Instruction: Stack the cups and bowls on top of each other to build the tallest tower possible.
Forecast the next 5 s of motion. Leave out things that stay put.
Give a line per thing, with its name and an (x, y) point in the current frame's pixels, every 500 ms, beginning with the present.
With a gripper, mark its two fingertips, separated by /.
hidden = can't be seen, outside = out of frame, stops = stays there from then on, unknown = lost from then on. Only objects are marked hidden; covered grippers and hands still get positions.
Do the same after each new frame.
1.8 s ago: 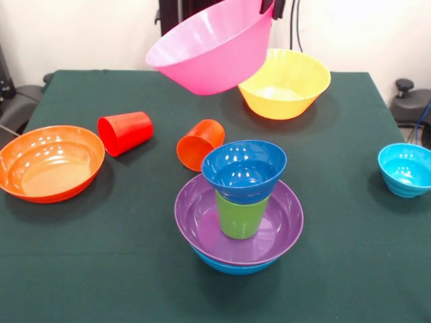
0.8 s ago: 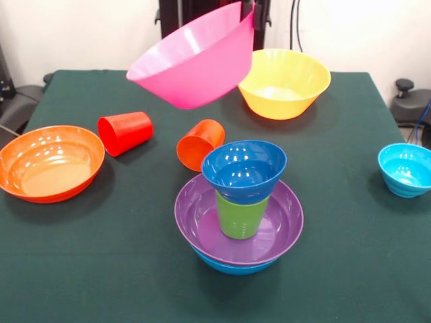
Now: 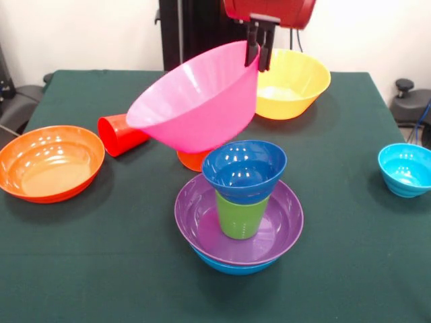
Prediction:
large pink bowl: (197, 98) (200, 108) (214, 106) (214, 106) (211, 111) (215, 118) (226, 118) (225, 121) (226, 122) (231, 122) (232, 124)
gripper: (261, 71)/(261, 71) (266, 87)/(266, 87) (280, 87)/(280, 87) (289, 81)/(289, 81) (279, 91)/(279, 91) (287, 104)/(287, 104) (303, 105)/(303, 105) (302, 110)/(302, 110) (305, 111)/(305, 111) (311, 117)/(311, 117) (310, 120)/(310, 120)

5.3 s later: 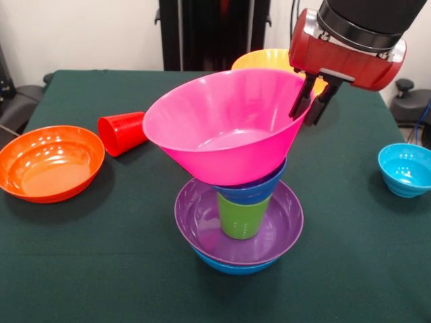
large pink bowl: (229, 125) (227, 128) (226, 131) (220, 131) (221, 131) (221, 130) (224, 130) (224, 129) (224, 129) (224, 126) (223, 119)
gripper: (307, 122)/(307, 122) (306, 128)/(306, 128) (309, 130)/(309, 130) (301, 123)/(301, 123) (303, 121)/(303, 121) (302, 120)/(302, 120) (306, 119)/(306, 119) (305, 119)/(305, 119) (305, 117)/(305, 117) (305, 106)/(305, 106) (307, 95)/(307, 95)

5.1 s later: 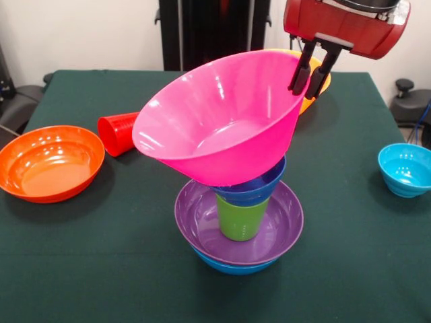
large pink bowl: (223, 118) (224, 118) (221, 115) (220, 111) (222, 112) (222, 113) (224, 118) (226, 124) (231, 128) (240, 128) (227, 123)
gripper: (307, 95)/(307, 95) (306, 96)/(306, 96) (301, 93)/(301, 93) (297, 92)/(297, 92) (299, 93)/(299, 93) (300, 94)/(300, 94) (302, 100)/(302, 100) (306, 104)/(306, 104) (314, 106)/(314, 106) (322, 106)/(322, 106) (309, 102)/(309, 102)

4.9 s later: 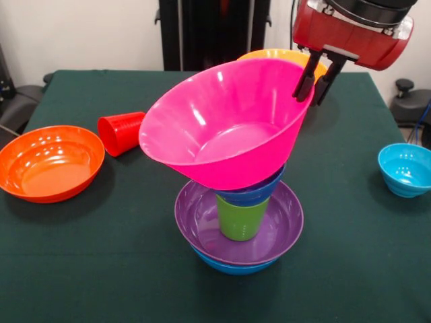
large pink bowl: (229, 124) (218, 118) (215, 116) (215, 117) (217, 119) (219, 120) (220, 121) (229, 122) (234, 127) stops
gripper: (309, 102)/(309, 102) (298, 99)/(298, 99) (293, 98)/(293, 98) (290, 106)/(290, 106) (294, 112)/(294, 112) (294, 112)/(294, 112) (296, 113)/(296, 113) (305, 114)/(305, 114) (315, 116)/(315, 116) (319, 119)/(319, 119) (315, 113)/(315, 113)

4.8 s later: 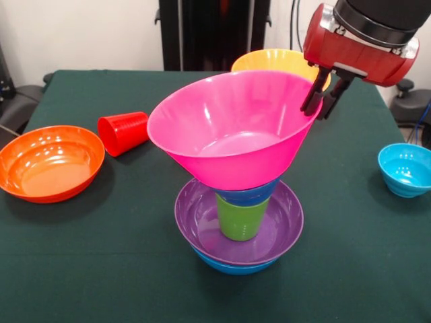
gripper: (318, 117)/(318, 117) (314, 113)/(314, 113) (330, 118)/(297, 107) (330, 118)/(297, 107) (331, 115)/(298, 103) (335, 110)/(301, 97) (335, 109)/(301, 97) (346, 92)/(310, 78) (358, 73)/(320, 59) (369, 48)/(331, 33) (384, 30)/(346, 17)

